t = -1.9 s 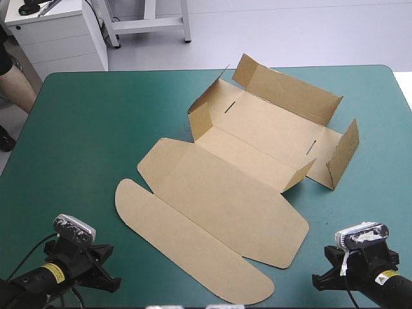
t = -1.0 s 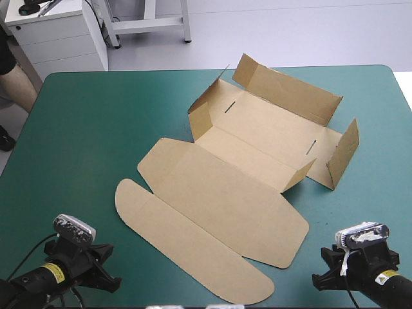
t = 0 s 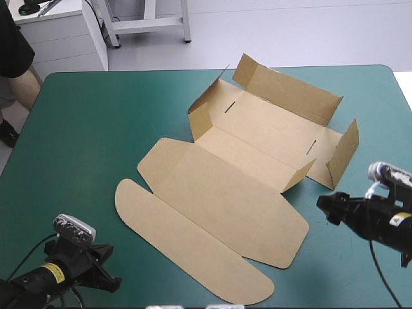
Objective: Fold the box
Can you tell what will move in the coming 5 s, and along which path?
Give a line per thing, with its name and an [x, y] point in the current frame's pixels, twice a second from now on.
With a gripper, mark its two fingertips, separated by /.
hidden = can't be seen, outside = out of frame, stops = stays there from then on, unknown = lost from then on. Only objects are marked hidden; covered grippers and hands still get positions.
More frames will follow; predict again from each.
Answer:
brown cardboard box: [237, 176] [237, 176] [237, 176] [235, 177] [234, 177] [243, 165] [242, 143] [233, 168] [235, 187] [243, 195] [246, 196]
left gripper: [113, 247]/[120, 280] [113, 247]/[120, 280] [113, 247]/[120, 280] [113, 247]/[120, 280] [113, 247]/[120, 280] [105, 230]/[113, 269] [95, 213]/[101, 261] [95, 213]/[101, 261] stops
right gripper: [326, 213]/[318, 202] [300, 163]/[325, 182] [292, 162]/[314, 183] [293, 169]/[306, 180] [294, 175]/[298, 176] [300, 144]/[302, 146] [287, 105]/[290, 109] [253, 112]/[254, 116] [233, 124]/[234, 127] [230, 126]/[232, 135] [242, 110]/[239, 124]

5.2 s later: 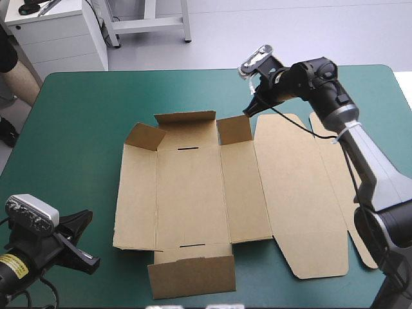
brown cardboard box: [247, 196] [247, 196] [247, 196] [247, 196] [247, 196] [247, 196] [247, 196] [247, 196] [247, 196] [247, 196] [238, 189]
left gripper: [91, 212]/[99, 260] [91, 209]/[99, 257] [92, 208]/[99, 255] [102, 182]/[107, 211] [112, 155]/[114, 166] [115, 168]/[116, 174] [116, 189]/[116, 194] [122, 202]/[122, 206] [137, 204]/[135, 208] [151, 206]/[148, 210] [142, 183]/[141, 189]
right gripper: [252, 100]/[245, 113] [319, 109]/[305, 113] [335, 173]/[322, 177] [340, 198]/[324, 210] [344, 224]/[326, 243] [345, 227]/[327, 247] [346, 226]/[327, 246] [345, 224]/[327, 245] [345, 224]/[327, 245] [344, 223]/[326, 244] [349, 217]/[330, 241]

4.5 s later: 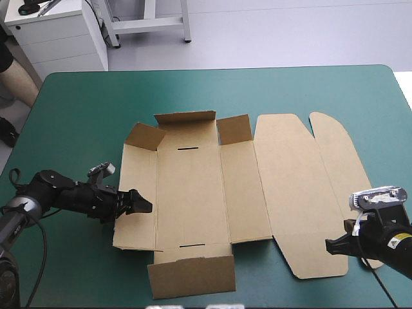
brown cardboard box: [247, 196] [238, 189] [229, 181] [223, 178] [224, 191] [226, 203] [226, 213] stops
left gripper: [151, 206]/[148, 210] [142, 183]/[141, 189] [132, 159]/[133, 167] [130, 143]/[132, 152] [153, 151]/[155, 159] [177, 159]/[178, 166] [196, 164]/[196, 171] stops
right gripper: [344, 223]/[326, 244] [349, 217]/[330, 241] [354, 210]/[334, 237] [357, 205]/[337, 234] [357, 205]/[337, 234] [357, 205]/[337, 234] [356, 202]/[339, 232] [354, 170]/[350, 202] [344, 126]/[340, 139] [318, 106]/[311, 107] [300, 107]/[298, 120]

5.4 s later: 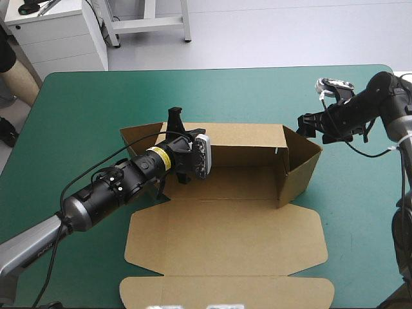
brown cardboard box: [225, 214] [224, 216] [223, 216] [223, 216] [223, 216] [230, 213] [238, 209] [246, 205] [247, 206] [247, 208] [248, 210]
left gripper: [195, 164]/[195, 170] [195, 164]/[195, 170] [195, 164]/[195, 170] [196, 163]/[196, 170] [197, 162]/[197, 169] [205, 157]/[206, 179] [214, 151]/[216, 192] [223, 144]/[227, 204] [202, 129]/[210, 193] [173, 112]/[187, 177] [142, 121]/[156, 173]
right gripper: [299, 122]/[297, 133] [297, 152]/[297, 158] [289, 173]/[289, 178] [276, 175]/[278, 179] [263, 173]/[266, 177] [269, 168]/[269, 171] [279, 162]/[277, 165] [288, 156]/[284, 159] [288, 157]/[284, 160] [286, 159]/[281, 162] [285, 160]/[281, 163]

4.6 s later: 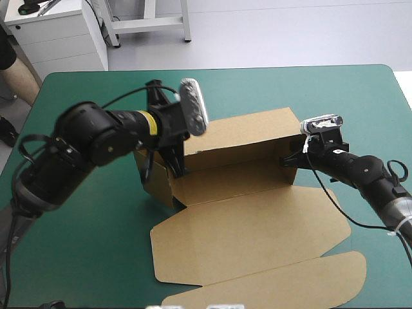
brown cardboard box: [247, 208] [248, 211] [249, 214] [251, 214] [251, 209] [248, 204] [247, 200] [246, 197] [246, 196] [248, 197] [250, 199]
left gripper: [169, 109]/[183, 174] [136, 124]/[150, 173] [103, 138]/[117, 172] [82, 146]/[95, 171] [82, 142]/[95, 168] [81, 141]/[95, 167] [81, 139]/[95, 165] stops
right gripper: [285, 160]/[281, 162] [285, 161]/[281, 164] [285, 162]/[281, 165] [286, 156]/[282, 160] [287, 138]/[283, 141] [281, 135]/[273, 132] [277, 129]/[270, 126] [275, 110]/[270, 115] [274, 103]/[270, 109] [275, 116]/[268, 115] [276, 128]/[266, 120]

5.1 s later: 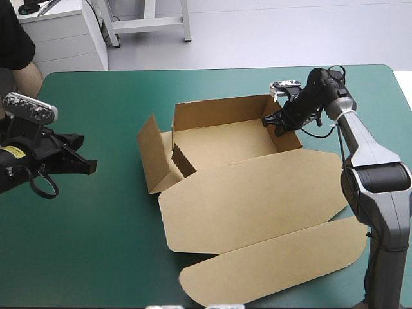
brown cardboard box: [250, 199] [256, 173] [261, 151] [259, 147] [256, 162] [257, 170] [257, 167] [257, 163] [253, 156] [249, 148] [246, 142]
left gripper: [83, 137]/[97, 164] [91, 138]/[104, 157] [94, 139]/[101, 150] [98, 143]/[99, 149] [124, 146]/[125, 151] [146, 136]/[148, 143] [158, 121]/[161, 130] [168, 108]/[172, 119] [172, 106]/[178, 117] [177, 104]/[183, 115] [180, 103]/[187, 113]
right gripper: [277, 132]/[265, 122] [293, 108]/[282, 103] [308, 87]/[298, 86] [315, 84]/[307, 83] [315, 97]/[306, 97] [308, 104]/[299, 104] [298, 102]/[289, 102] [290, 100]/[280, 100] [285, 95]/[276, 94] [281, 90]/[271, 89] [277, 86]/[267, 85]

